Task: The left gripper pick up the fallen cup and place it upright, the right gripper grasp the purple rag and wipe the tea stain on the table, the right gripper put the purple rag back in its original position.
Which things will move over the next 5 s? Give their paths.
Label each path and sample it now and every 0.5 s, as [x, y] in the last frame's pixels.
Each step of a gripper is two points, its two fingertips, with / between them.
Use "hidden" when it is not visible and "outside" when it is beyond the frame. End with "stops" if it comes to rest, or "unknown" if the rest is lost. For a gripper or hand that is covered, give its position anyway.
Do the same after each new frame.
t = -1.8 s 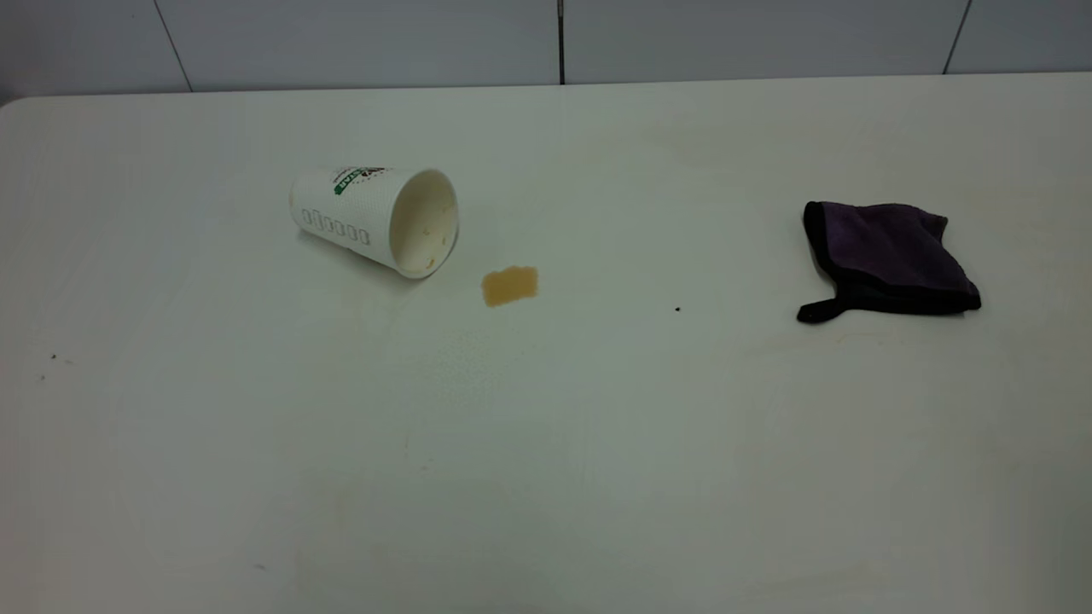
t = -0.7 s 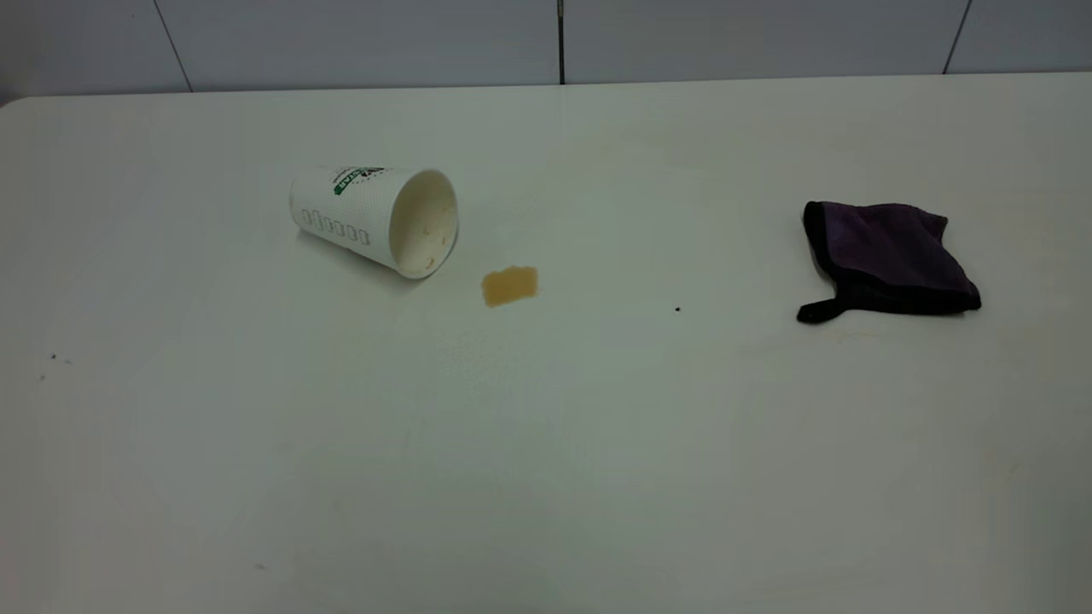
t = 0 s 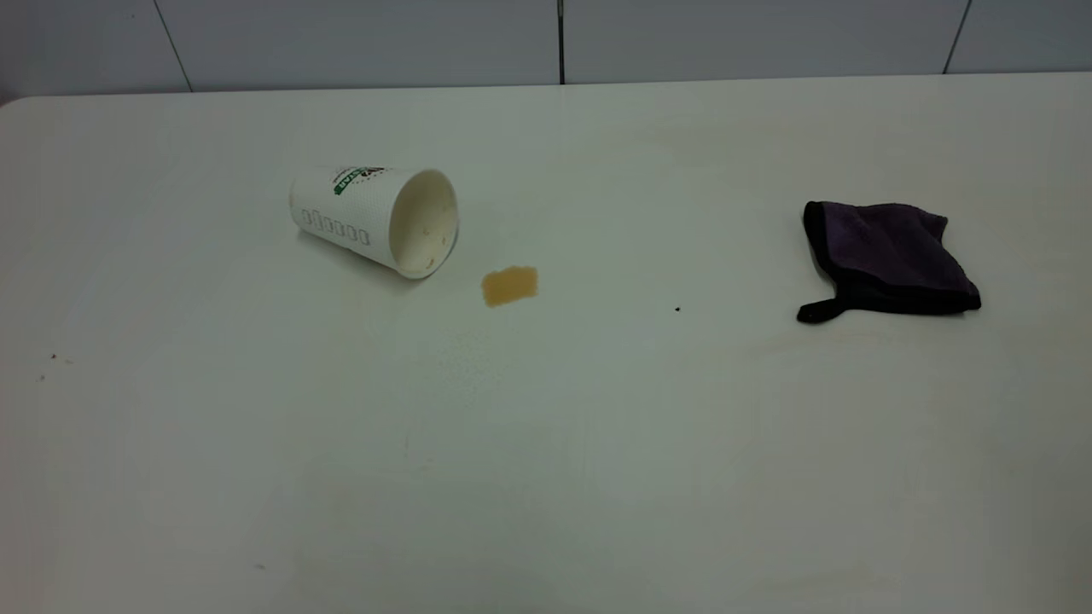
white paper cup: [375, 220] [375, 220] [375, 220] [375, 220] [375, 220] [375, 220] [366, 217] [350, 187] [355, 135] [339, 139] [328, 176]
robot's left gripper: outside outside outside outside [176, 36]/[266, 100] [332, 144]/[396, 205] [376, 158]/[417, 216] [334, 152]/[334, 152] [313, 95]/[313, 95] [292, 110]/[293, 110] [281, 158]/[294, 157]

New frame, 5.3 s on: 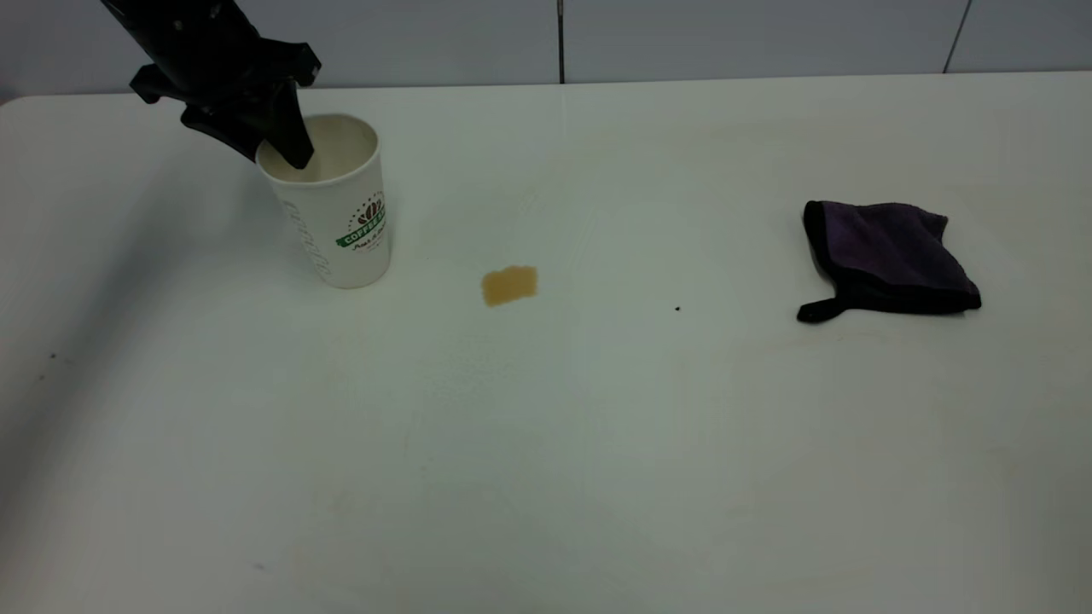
robot's left gripper: [271, 160]/[305, 158] [222, 37]/[293, 30] outside outside stops

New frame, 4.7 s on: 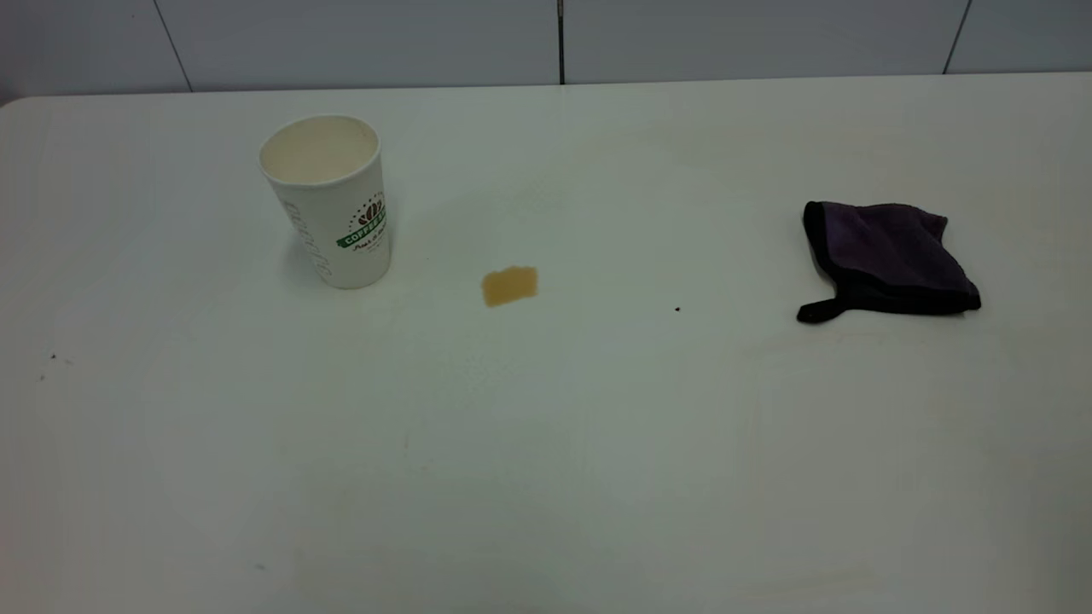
purple rag with black trim: [889, 259] [889, 259] [889, 259] [889, 259] [889, 259] [889, 259] [889, 259] [780, 289] [650, 321] [521, 332] [502, 291]
robot's right gripper: outside outside outside outside [982, 53]/[1073, 43] [867, 177]/[942, 164] [851, 224]/[910, 209] [845, 247]/[853, 245] [620, 296]/[628, 293] [470, 343]/[479, 339] [438, 279]/[447, 277]

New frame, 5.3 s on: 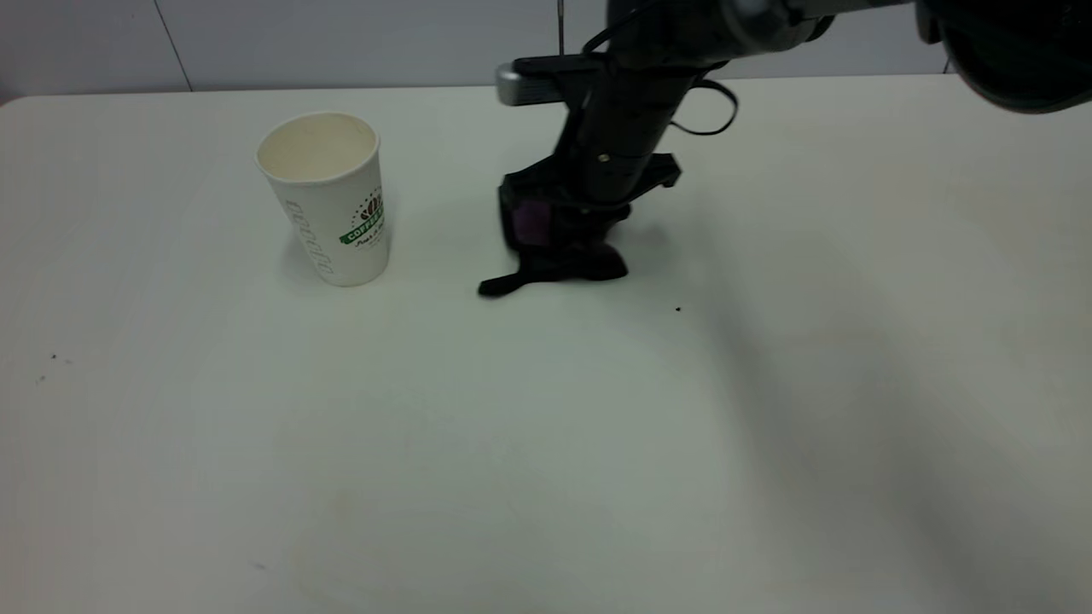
purple rag with black trim: [558, 237] [585, 259] [486, 326] [711, 247] [853, 239] [877, 241] stops
robot's right gripper: [547, 224]/[556, 222] [557, 250]/[565, 248] [467, 309]/[475, 306] [690, 236]/[699, 234] [845, 222]/[869, 221] [859, 54]/[941, 43] outside outside stops

